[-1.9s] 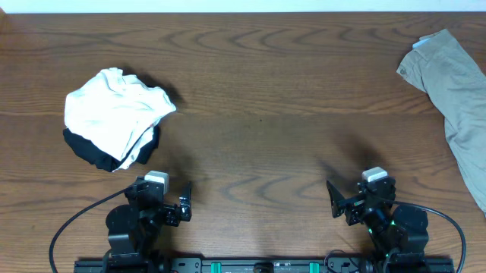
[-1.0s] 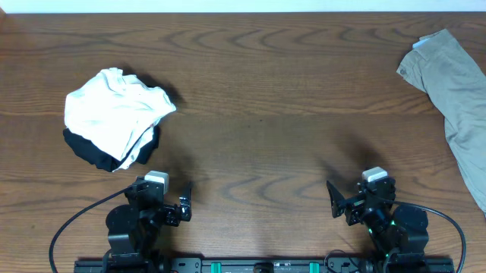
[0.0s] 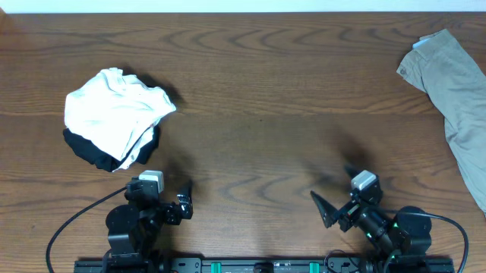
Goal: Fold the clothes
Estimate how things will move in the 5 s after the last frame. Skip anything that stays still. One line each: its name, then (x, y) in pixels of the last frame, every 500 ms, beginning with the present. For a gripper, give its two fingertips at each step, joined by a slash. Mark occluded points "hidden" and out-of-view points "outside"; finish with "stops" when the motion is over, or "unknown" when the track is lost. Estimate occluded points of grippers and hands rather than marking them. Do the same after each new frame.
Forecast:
khaki shorts: (462, 105) (462, 105) (462, 105) (462, 105) (462, 105) (462, 105) (451, 109) (406, 110) (339, 114) (328, 120) (323, 122)
robot's left gripper: (156, 178)/(191, 181) (148, 162)/(186, 167) (146, 125)/(183, 121) (158, 129)/(192, 124) (158, 124)/(186, 123) (151, 119)/(182, 122) (150, 113)/(181, 116) stops
robot's right gripper: (312, 193)/(341, 169) (318, 176)/(349, 158) (319, 129)/(351, 125) (407, 80)/(432, 93) (446, 99)/(457, 108) (447, 102)/(447, 102) (439, 98)/(439, 98) (346, 89)/(346, 89) (281, 114)/(281, 114) (285, 85)/(291, 83) (262, 108)/(262, 108)

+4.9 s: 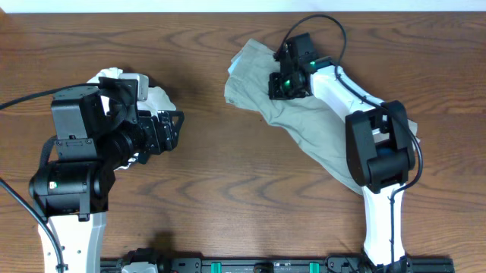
khaki shorts: (323, 119) (319, 131) (316, 141) (316, 141) (316, 141) (316, 141) (316, 141) (316, 141) (313, 140) (303, 136) (296, 135)
robot's left gripper: (152, 113)/(183, 115) (149, 113)/(186, 115) (167, 116)/(199, 117) (198, 109)/(223, 116) (202, 107)/(222, 112) (211, 106)/(224, 109) (217, 110)/(222, 111) (206, 104)/(225, 109) (218, 109)/(219, 109) (210, 92)/(212, 92) (207, 93)/(211, 94)
robot's right gripper: (268, 96)/(268, 96) (261, 134)/(262, 133) (316, 96)/(331, 98) (328, 103)/(343, 107) (328, 104)/(343, 108) (328, 105)/(343, 108) (329, 107)/(342, 110) (329, 107)/(342, 110) (329, 108)/(342, 111) (337, 110)/(351, 114) (383, 117)/(398, 125)

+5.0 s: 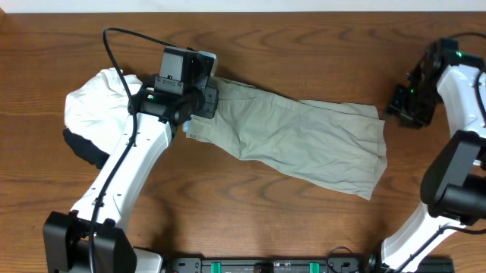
khaki shorts: (296, 135) (294, 137) (292, 136) (290, 136) (290, 136) (289, 136) (287, 135) (284, 135) stops
robot's right gripper: (383, 117)/(398, 125) (371, 121)/(382, 128) (365, 121)/(375, 127) (370, 125)/(379, 132) (367, 123)/(374, 127) (365, 120)/(371, 126) (365, 120)/(372, 125) (364, 122)/(365, 123) (372, 116)/(376, 118) (364, 120)/(368, 123) (359, 119)/(363, 121)

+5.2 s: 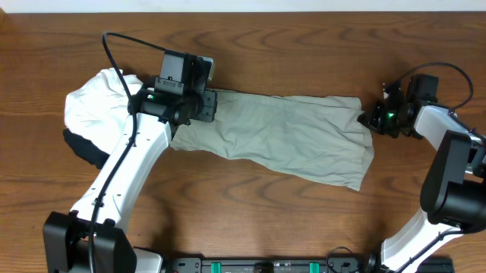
khaki shorts: (282, 134) (281, 134) (281, 134) (284, 129) (290, 124) (298, 123) (304, 124) (304, 124) (305, 124) (304, 122) (301, 118)
robot's left gripper: (202, 99)/(214, 101) (202, 99)/(214, 101) (202, 99)/(214, 101) (202, 99)/(214, 101) (202, 99)/(214, 101) (197, 91)/(220, 95) (206, 86)/(229, 91) (212, 92)/(230, 95) (218, 96)/(221, 96) (213, 77)/(213, 77) (198, 93)/(199, 93)
robot's right gripper: (359, 119)/(360, 119) (355, 116)/(356, 116) (350, 117)/(354, 119) (355, 114)/(355, 114) (397, 87)/(397, 87) (398, 97)/(398, 97) (419, 103)/(419, 103) (419, 103)/(419, 103) (419, 103)/(419, 103) (420, 103)/(420, 103) (416, 104)/(416, 104)

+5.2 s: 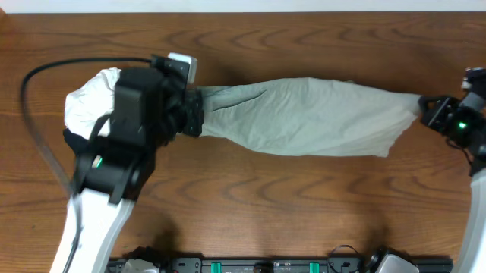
khaki shorts: (300, 117) (292, 124) (294, 118) (290, 114) (284, 114) stops
robot's left gripper: (198, 92)/(199, 92) (159, 107)/(160, 108) (177, 66)/(178, 67) (223, 23)/(227, 23) (198, 24)/(229, 32) (140, 65)/(196, 80) (169, 107)/(214, 121) (220, 128)/(253, 146) (212, 125)/(247, 142) (214, 131)/(248, 147) (215, 128)/(250, 145)
robot's right gripper: (425, 98)/(425, 98) (474, 89)/(474, 89) (483, 83)/(483, 83) (446, 52)/(451, 55) (421, 64)/(437, 75) (421, 75)/(441, 84) (400, 102)/(431, 112) (348, 139)/(373, 147) (323, 170)/(347, 176) (317, 172)/(338, 179) (323, 169)/(325, 170)

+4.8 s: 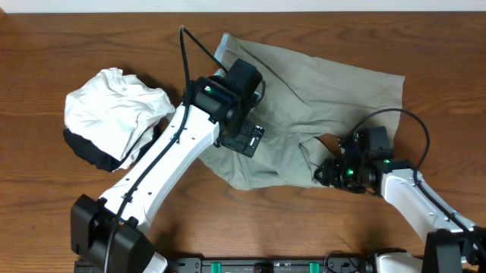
khaki shorts: (284, 114) (284, 111) (285, 111) (285, 112) (285, 112) (284, 113) (285, 120) (286, 131) (285, 132) (286, 130) (293, 115)
robot's right gripper: (316, 174)/(332, 178) (330, 155)/(332, 155) (342, 134)/(354, 137) (301, 165)/(312, 162) (305, 154)/(305, 154) (304, 170)/(325, 166) (304, 191)/(304, 191) (307, 165)/(308, 164) (346, 149)/(355, 149) (342, 126)/(342, 126) (359, 84)/(365, 88)

